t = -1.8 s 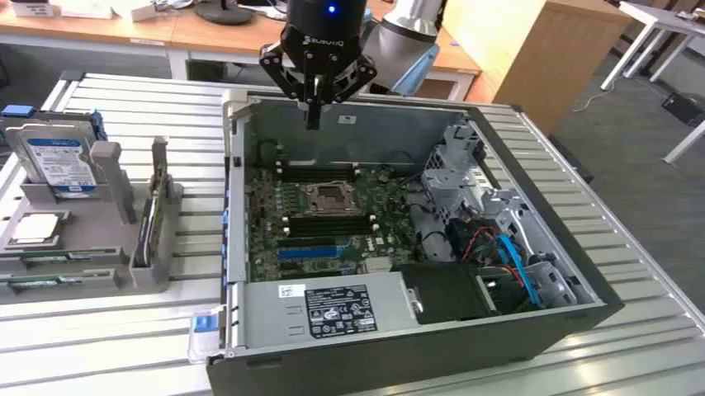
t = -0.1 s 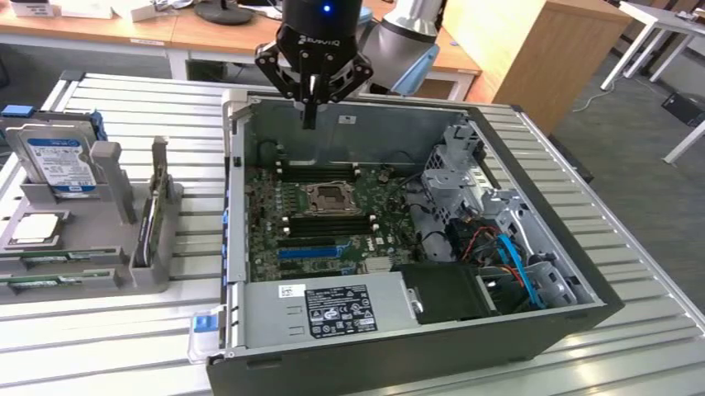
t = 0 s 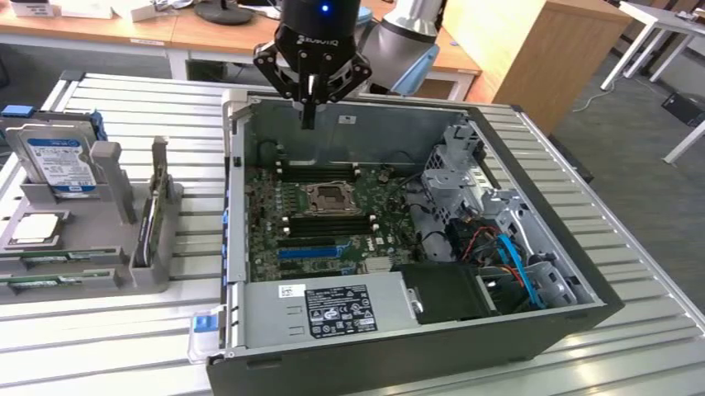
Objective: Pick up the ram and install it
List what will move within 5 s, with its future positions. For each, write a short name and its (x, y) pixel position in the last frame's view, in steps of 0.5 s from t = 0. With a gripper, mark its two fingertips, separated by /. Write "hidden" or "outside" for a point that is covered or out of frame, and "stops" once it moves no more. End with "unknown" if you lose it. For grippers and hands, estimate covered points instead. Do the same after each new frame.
black robot gripper: (304, 129)/(311, 129) (296, 129)/(302, 129) (285, 128)/(292, 128) (274, 127)/(281, 127) (262, 127)/(269, 127) (249, 127)/(257, 127) (237, 126)/(245, 126) (225, 126)/(233, 126) (209, 125)/(216, 125) (193, 125)/(200, 125) (175, 124)/(183, 124)

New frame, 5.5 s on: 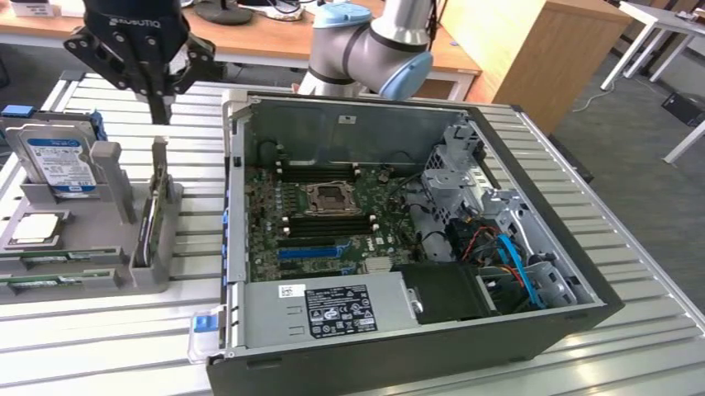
black robot gripper: (157, 124)/(165, 124) (139, 123)/(147, 123) (121, 123)/(129, 123) (103, 122)/(111, 122) (85, 122)/(93, 122) (69, 121)/(77, 121) (54, 120)/(61, 120) (42, 120)/(50, 120) (32, 119)/(40, 119) (22, 119)/(30, 119) (22, 119)/(30, 119)

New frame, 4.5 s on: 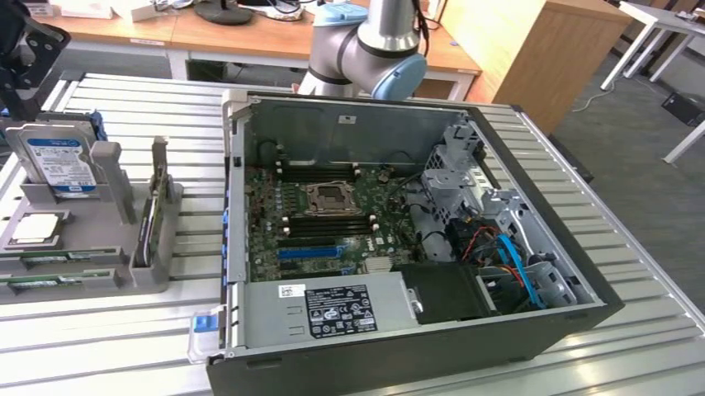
black robot gripper: (22, 119)/(30, 119) (22, 119)/(30, 119) (21, 121)/(29, 121) (19, 125)/(26, 125) (17, 127)/(24, 127) stops

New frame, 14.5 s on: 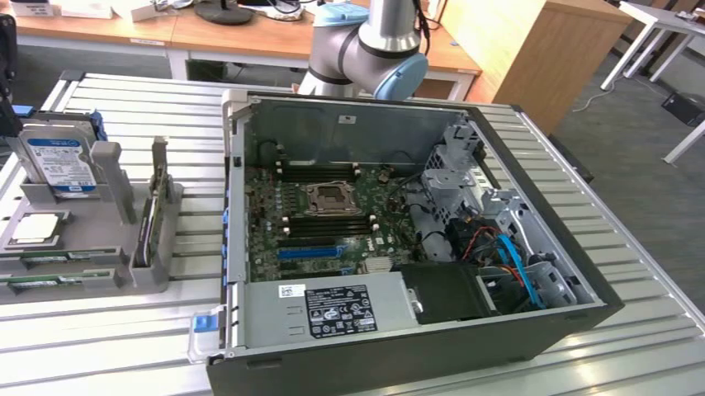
black robot gripper: (10, 136)/(14, 130) (9, 138)/(15, 129) (7, 139)/(15, 128) (6, 141)/(16, 127) (4, 142)/(16, 125) (5, 144)/(17, 128) (7, 147)/(19, 132) (9, 152)/(22, 136) (11, 156)/(24, 140) (13, 160)/(26, 143) (15, 163)/(28, 147)

